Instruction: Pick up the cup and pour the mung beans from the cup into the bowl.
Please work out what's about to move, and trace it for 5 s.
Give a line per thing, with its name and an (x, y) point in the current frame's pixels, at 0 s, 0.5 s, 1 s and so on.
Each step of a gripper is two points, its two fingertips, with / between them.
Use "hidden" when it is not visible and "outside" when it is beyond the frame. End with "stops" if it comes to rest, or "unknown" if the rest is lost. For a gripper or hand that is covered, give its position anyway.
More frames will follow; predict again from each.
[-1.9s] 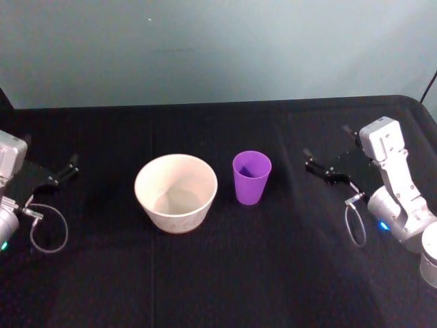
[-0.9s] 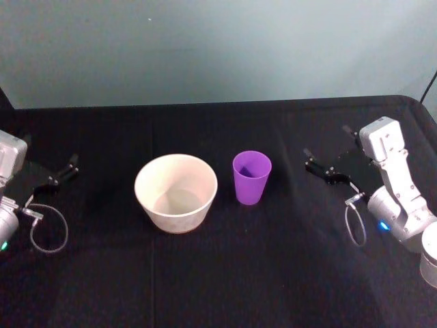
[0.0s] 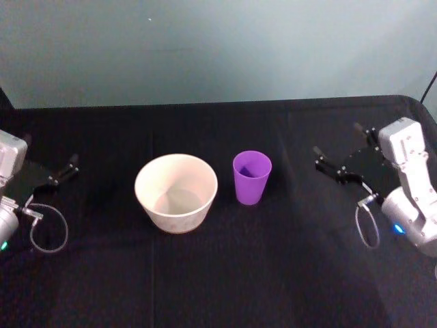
robot's right gripper: (317, 153)/(354, 130) (320, 181)/(353, 157) (290, 213)/(317, 183) (261, 211)/(287, 180) (245, 200)/(272, 173) (239, 190)/(266, 165) (236, 190)/(263, 165) (238, 185)/(266, 161) (234, 183)/(262, 160) (233, 184)/(261, 160) (236, 181)/(257, 162)

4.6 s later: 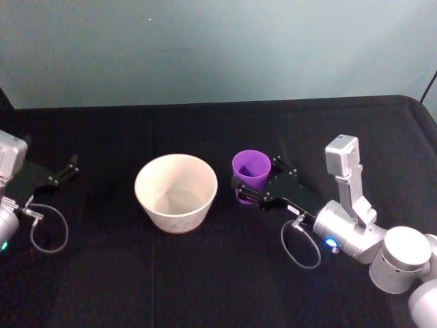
purple cup: (251, 176) (249, 177) (249, 177) (257, 161) (270, 130) (280, 94) (283, 84) stops
robot's right gripper: (233, 183)/(260, 160) (236, 180)/(257, 162) (236, 180)/(257, 163) (236, 176)/(257, 158) (255, 129)/(279, 112) (266, 87)/(293, 69) stops

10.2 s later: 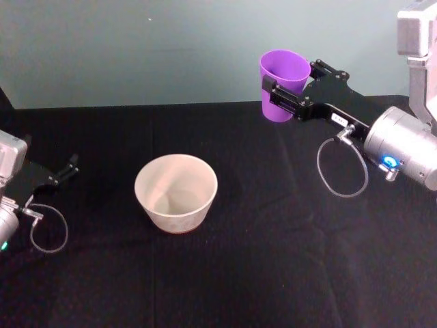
purple cup: (283, 85) (283, 85) (283, 85) (283, 85) (283, 85) (283, 85) (283, 85) (283, 85) (280, 85) (254, 84) (233, 97)
robot's right gripper: (266, 85)/(293, 67) (266, 85)/(293, 67) (266, 85)/(293, 67) (266, 85)/(293, 67) (266, 85)/(293, 67) (266, 85)/(293, 67) (266, 85)/(293, 67) (266, 85)/(293, 67) (266, 85)/(293, 67) (236, 85)/(262, 67) (219, 104)/(242, 80)

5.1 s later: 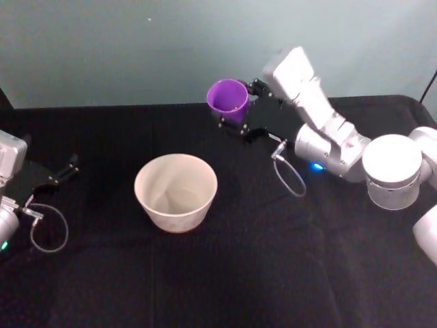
purple cup: (229, 102) (223, 117) (217, 125) (215, 130) (213, 131) (212, 133) (211, 133) (209, 134) (209, 133) (208, 130) (212, 127)
mung beans: hidden hidden (222, 131) (215, 137) (209, 141) (204, 145) (199, 153) (186, 178) (178, 197) stops
robot's right gripper: (218, 116)/(239, 89) (217, 137)/(228, 104) (212, 144)/(216, 111) (207, 148)/(207, 117) (204, 151)/(202, 120) (205, 152)/(200, 123) (206, 152)/(197, 126) (206, 153)/(196, 129) (207, 152)/(194, 130) (206, 147)/(191, 129) (209, 142)/(196, 121)

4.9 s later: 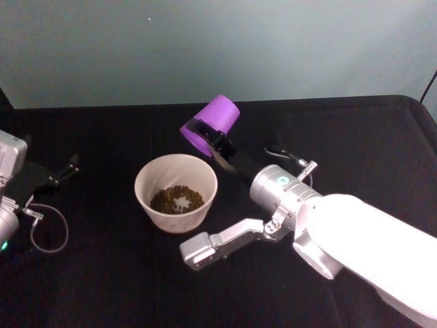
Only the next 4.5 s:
purple cup: (210, 126) (221, 130) (232, 134) (238, 136) (241, 135) (249, 140) (249, 147) (247, 152) (245, 158) (246, 163)
robot's right gripper: (208, 144)/(193, 124) (224, 127)/(230, 95) (227, 132)/(249, 110) (226, 144)/(248, 125) (226, 144)/(247, 125) (239, 144)/(259, 125) (234, 151)/(254, 135) (234, 152)/(256, 137) (231, 161)/(252, 145) (234, 166)/(254, 150)

